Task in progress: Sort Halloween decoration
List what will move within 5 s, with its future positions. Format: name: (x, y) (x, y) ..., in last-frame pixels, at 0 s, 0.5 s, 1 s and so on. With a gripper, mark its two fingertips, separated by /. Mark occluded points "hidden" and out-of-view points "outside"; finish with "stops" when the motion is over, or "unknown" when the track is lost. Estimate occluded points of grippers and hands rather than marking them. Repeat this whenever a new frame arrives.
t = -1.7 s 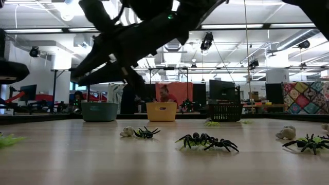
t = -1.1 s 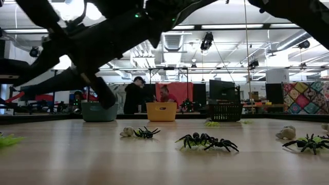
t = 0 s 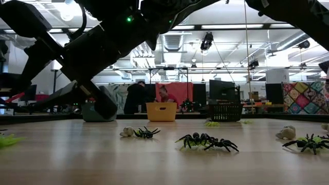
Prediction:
robot's left gripper: outside outside outside outside outside outside (5, 108)/(5, 108) (7, 106)/(7, 106) (13, 107)/outside (18, 119)/outside (18, 126)/(5, 133)
robot's right gripper: (17, 92)/(33, 105) (22, 95)/(39, 107) (5, 101)/(24, 112) (3, 106)/(23, 103) (11, 128)/(27, 124) (18, 128)/(32, 126) (22, 132)/(34, 129) stops

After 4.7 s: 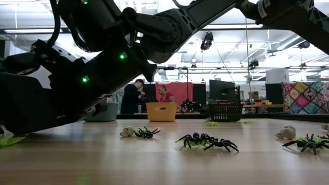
black toy spider: hidden hidden hidden hidden (92, 56) (110, 42) (136, 53) (158, 80) hidden hidden hidden
robot's left gripper: (20, 123)/(0, 133) (14, 128)/(11, 129) (14, 122)/(14, 122) (29, 84)/(29, 84) (89, 54)/(89, 54) (105, 35)/(105, 35) (133, 46)/(133, 46) (159, 78)/(159, 78) (162, 95)/(163, 95) (165, 86)/(167, 86) (180, 77)/(180, 76)
robot's right gripper: (23, 133)/(33, 131) (23, 133)/(32, 131) (19, 124)/(33, 123) (68, 107)/(80, 105) (133, 82)/(132, 80) (149, 41)/(147, 44) (182, 34)/(180, 39) (192, 38)/(190, 44) (192, 42)/(190, 48) (194, 51)/(193, 57) (216, 88)/(218, 93)

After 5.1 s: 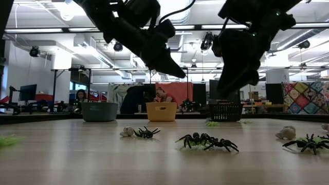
green toy spider: (212, 124) (213, 124) (213, 124) (214, 124) (213, 124) (213, 124) (215, 124) (215, 124) (213, 124) (210, 121) (207, 117)
robot's left gripper: (183, 77)/(183, 76) (198, 107)/(198, 108) (206, 113)/(206, 113) (206, 121)/(206, 121) (203, 123)/(203, 123) (211, 113)/(211, 114) (208, 127)/(208, 127) (206, 129)/(206, 129) (202, 128)/(202, 128) (201, 128)/(201, 128) (191, 112)/(191, 112)
robot's right gripper: (219, 92)/(223, 97) (229, 97)/(233, 101) (224, 104)/(229, 108) (221, 111)/(228, 117) (214, 112)/(223, 119) (217, 102)/(225, 109) (213, 113)/(222, 121) (216, 127)/(222, 130) (218, 132)/(218, 129) (221, 149)/(220, 145) (216, 140)/(215, 138)

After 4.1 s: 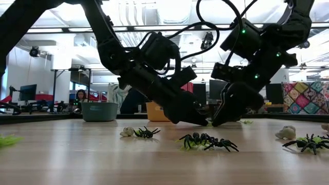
green toy spider: (212, 124) (210, 120) (207, 116) (204, 101) (202, 69) (225, 97) hidden hidden hidden hidden hidden
robot's left gripper: (202, 128)/(202, 128) (199, 127)/(199, 127) (188, 107)/(188, 107) (168, 72)/(168, 72) (146, 51)/(146, 51) (146, 50)/(146, 50) (146, 50)/(146, 50) (147, 62)/(147, 62) (150, 61)/(150, 61) stops
robot's right gripper: (215, 132)/(215, 129) (221, 150)/(220, 146) (213, 134)/(213, 133) (203, 101)/(203, 101) (200, 70)/(200, 70) (225, 97)/(225, 97) (222, 101)/(226, 101) (211, 85)/(216, 86) (203, 63)/(206, 68) (214, 65)/(219, 73) (240, 79)/(246, 87)

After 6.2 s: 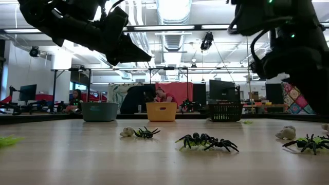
small toy skull: (326, 127) (326, 127) hidden hidden hidden hidden (135, 60) (120, 71) (110, 80) hidden hidden
robot's left gripper: (150, 59)/(150, 59) (150, 59)/(150, 59) (150, 59)/(150, 59) (150, 59)/(150, 59) (150, 57)/(150, 57) (134, 13)/(134, 13) (115, 18)/(115, 18) (107, 8)/(107, 8) (107, 5)/(107, 5) (108, 7)/(108, 7) (106, 11)/(106, 11)
robot's right gripper: outside outside outside (325, 132)/(325, 132) (272, 102)/(272, 102) (167, 50)/(167, 50) (135, 56)/(135, 56) (119, 67)/(119, 67) (111, 74)/(111, 74) (105, 81)/(107, 82) (105, 76)/(109, 79)

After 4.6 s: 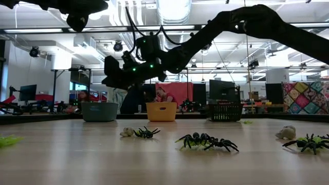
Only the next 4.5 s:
robot's left gripper: (108, 7)/(108, 7) (105, 13)/(105, 13) (99, 17)/(99, 17) (77, 48)/(77, 48) (13, 70)/(13, 70) outside outside outside outside outside
robot's right gripper: (104, 81)/(107, 83) (113, 77)/(117, 80) (167, 53)/(168, 57) (194, 29)/(192, 34) (198, 31)/(197, 36) (193, 29)/(192, 33) stops

